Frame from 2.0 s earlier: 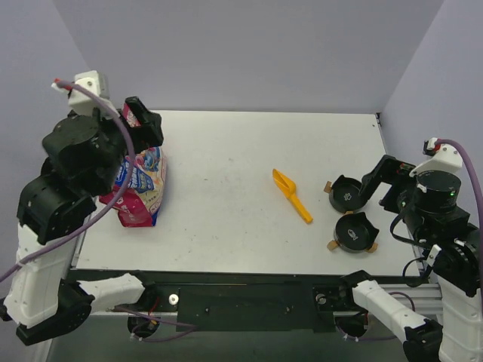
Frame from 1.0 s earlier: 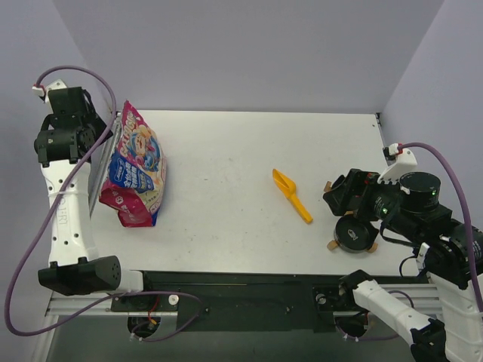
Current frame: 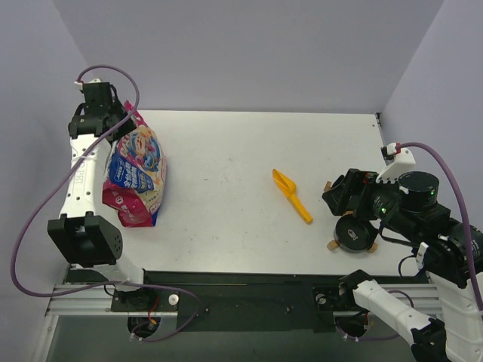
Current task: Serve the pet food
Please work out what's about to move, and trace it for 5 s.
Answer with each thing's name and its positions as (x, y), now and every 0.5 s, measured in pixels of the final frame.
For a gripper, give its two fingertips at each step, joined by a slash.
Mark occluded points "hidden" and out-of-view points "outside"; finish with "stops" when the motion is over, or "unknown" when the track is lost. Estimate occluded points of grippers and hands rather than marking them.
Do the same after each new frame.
colorful pet food bag: (136, 173) (144, 176) (173, 185) (213, 200) (220, 204) stops
left gripper: (123, 114)/(134, 128) (145, 123)/(152, 128) (186, 148)/(193, 148) (219, 161)/(226, 157) (215, 158)/(245, 145) (217, 163)/(234, 154) (216, 171)/(223, 165) (213, 175)/(221, 172) (212, 176)/(219, 174) (214, 177)/(221, 175) (217, 178)/(222, 175)
right gripper: (323, 197)/(337, 215) (319, 197)/(333, 214) (304, 200)/(319, 213) (276, 197)/(289, 203) (265, 187)/(275, 194) (259, 184)/(270, 192) (255, 181)/(266, 190) (255, 182)/(266, 190) (254, 183)/(266, 191) (253, 184)/(264, 193) (243, 179)/(254, 188)

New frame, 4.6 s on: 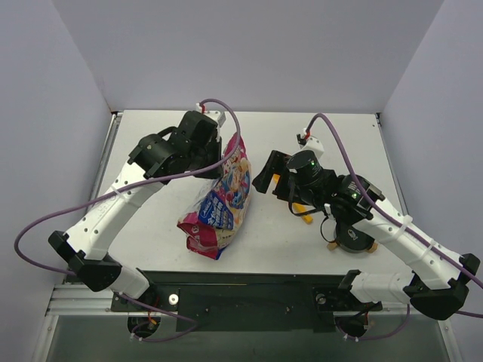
right gripper: (253, 184)/(264, 193) (240, 177)/(251, 186) (229, 172)/(239, 181) (227, 173)/(237, 182) (225, 170)/(234, 180) (222, 172)/(231, 180) (221, 174)/(229, 181) (226, 179)/(233, 184) (230, 182)/(235, 186) (228, 182)/(233, 186) (225, 184)/(229, 187)

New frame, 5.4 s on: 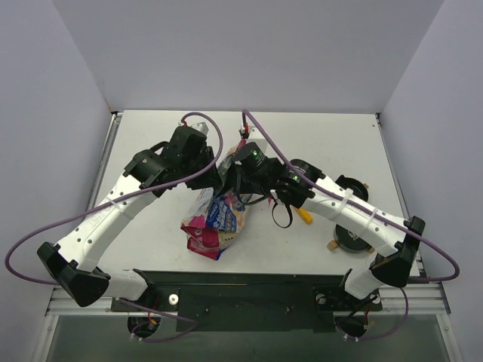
colorful pet food bag: (218, 203) (215, 202) (202, 199) (201, 204) (203, 204) (206, 205) (198, 199) (190, 186) (202, 191) (211, 196) (213, 196)
left gripper: (217, 188)/(221, 185) (209, 181)/(214, 178) (186, 162)/(191, 161) (184, 174)/(188, 173) (189, 178)/(194, 176) (194, 181)/(199, 179) (187, 171)/(192, 169) (175, 149)/(180, 147) (203, 166)/(208, 164) (220, 173)/(225, 171) (221, 174)/(226, 172)
right gripper: (224, 188)/(229, 190) (225, 187)/(229, 189) (233, 184)/(237, 187) (238, 189)/(241, 192) (241, 190)/(245, 193) (245, 191)/(249, 193) (232, 183)/(236, 186) (219, 169)/(223, 172) (245, 192)/(249, 195) (255, 204)/(259, 207) (259, 208)/(263, 211)

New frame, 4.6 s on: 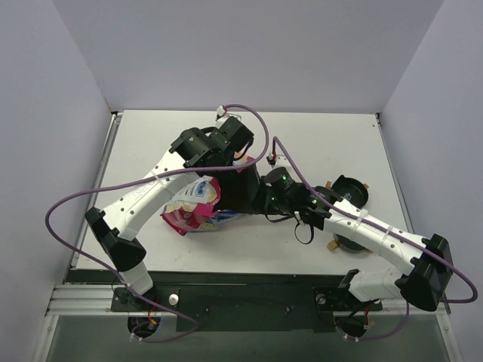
colorful pet food bag: (212, 196) (214, 196) (215, 197) (203, 193) (209, 194) (213, 198) stops
yellow plastic scoop: hidden hidden (291, 194) (291, 194) (291, 194) (291, 194) (291, 194) (290, 195) (290, 195) (295, 196) (300, 198)
left gripper: (220, 173)/(226, 171) (221, 174)/(226, 172) (222, 175)/(227, 173) (214, 169)/(219, 167) (219, 176)/(224, 173) (220, 186)/(226, 184) stops
right gripper: (256, 205)/(260, 208) (261, 209)/(264, 212) (266, 212)/(269, 215) (243, 181)/(248, 185) (265, 199)/(275, 202) (280, 191)/(293, 194) (286, 199)/(299, 204) (286, 208)/(299, 212) (286, 212)/(296, 212) (291, 210)/(299, 212) (297, 210)/(306, 214)

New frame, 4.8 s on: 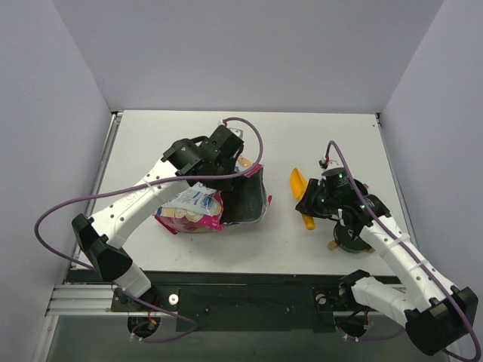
colorful pet food bag: (214, 200) (211, 200) (207, 200) (206, 201) (214, 207) (226, 213) (233, 211) (229, 209) (228, 209) (230, 211) (233, 214)
yellow plastic scoop: (302, 197) (296, 199) (291, 202) (289, 205) (296, 217) (309, 225) (317, 224) (289, 209) (280, 206) stops
left gripper: (222, 188)/(227, 186) (216, 188)/(221, 185) (209, 187)/(214, 185) (207, 189)/(212, 186) (224, 197)/(229, 195) (245, 200)/(250, 197) (254, 193)/(259, 190) (246, 192)/(252, 190) (237, 194)/(242, 191) (240, 196)/(245, 193) (247, 200)/(253, 198)
right gripper: (299, 209)/(308, 213) (293, 214)/(301, 216) (287, 218)/(295, 219) (285, 222)/(292, 222) (293, 232)/(302, 231) (308, 238)/(317, 239) (321, 238)/(330, 236) (292, 220)/(299, 216) (283, 218)/(290, 212) (284, 217)/(291, 212) (281, 214)/(288, 209)

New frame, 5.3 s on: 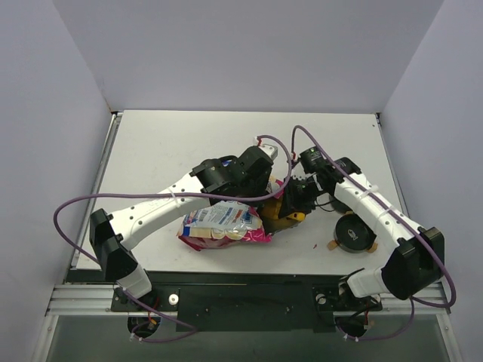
colorful pet food bag: (236, 216) (226, 215) (223, 212) (222, 209) (221, 205) stops
yellow plastic scoop: (278, 210) (253, 200) (251, 196) (257, 195) (262, 194) (261, 191) (261, 193) (264, 191) (266, 194) (263, 197) (272, 199)
left gripper: (256, 202)/(261, 200) (249, 197)/(255, 195) (242, 194)/(247, 192) (234, 191)/(239, 189) (226, 189)/(231, 186) (225, 188)/(230, 186) (224, 188)/(230, 186) (223, 187)/(228, 184) (223, 186)/(228, 184) (220, 185)/(225, 183) (219, 185)/(224, 183)
right gripper: (281, 216)/(287, 210) (262, 206)/(267, 201) (260, 203)/(266, 199) (265, 204)/(271, 200) (270, 204)/(276, 201) (267, 203)/(273, 199) (269, 206)/(275, 202) (271, 205)/(277, 202) (277, 213)/(283, 208) (273, 215)/(279, 210) (281, 219)/(288, 213)

